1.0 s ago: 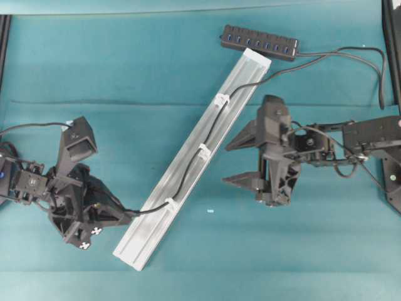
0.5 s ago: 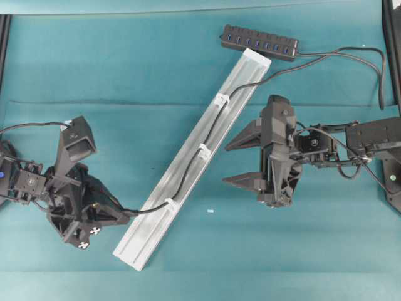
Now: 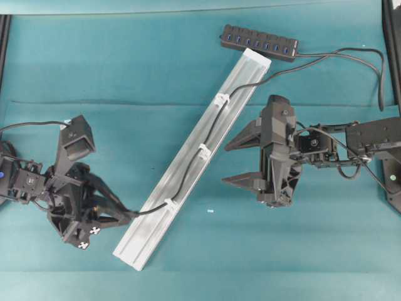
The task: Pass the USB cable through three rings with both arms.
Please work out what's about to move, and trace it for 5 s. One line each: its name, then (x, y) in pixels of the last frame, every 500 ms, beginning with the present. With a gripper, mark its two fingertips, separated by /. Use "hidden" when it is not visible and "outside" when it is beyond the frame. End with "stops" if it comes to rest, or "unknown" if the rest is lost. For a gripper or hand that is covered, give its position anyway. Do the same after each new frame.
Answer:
robot's left gripper: (135, 210)/(138, 226) (140, 204)/(145, 236) (140, 198)/(146, 231) (153, 194)/(150, 236) (158, 177)/(151, 223) (151, 166)/(143, 214) (134, 150)/(124, 200) (104, 144)/(90, 197) (84, 131)/(71, 185) (74, 126)/(60, 182) (75, 127)/(61, 183)
robot's right gripper: (225, 187)/(228, 147) (221, 185)/(224, 145) (204, 175)/(208, 134) (209, 171)/(213, 128) (219, 169)/(222, 126) (223, 169)/(225, 125) (245, 172)/(245, 127) (277, 175)/(275, 130) (319, 172)/(314, 125) (329, 173)/(323, 126) (334, 171)/(328, 124)

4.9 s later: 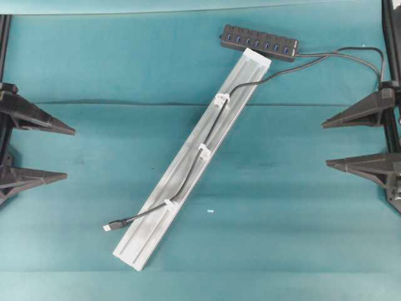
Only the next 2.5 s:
robot's left gripper: (75, 127)/(61, 183) (72, 126)/(58, 182) (70, 126)/(56, 182) (64, 123)/(49, 180) stops
robot's right gripper: (334, 171)/(328, 124) (333, 169)/(328, 123) (334, 168)/(329, 121) (335, 166)/(330, 121) (335, 166)/(329, 121) (336, 162)/(330, 116)

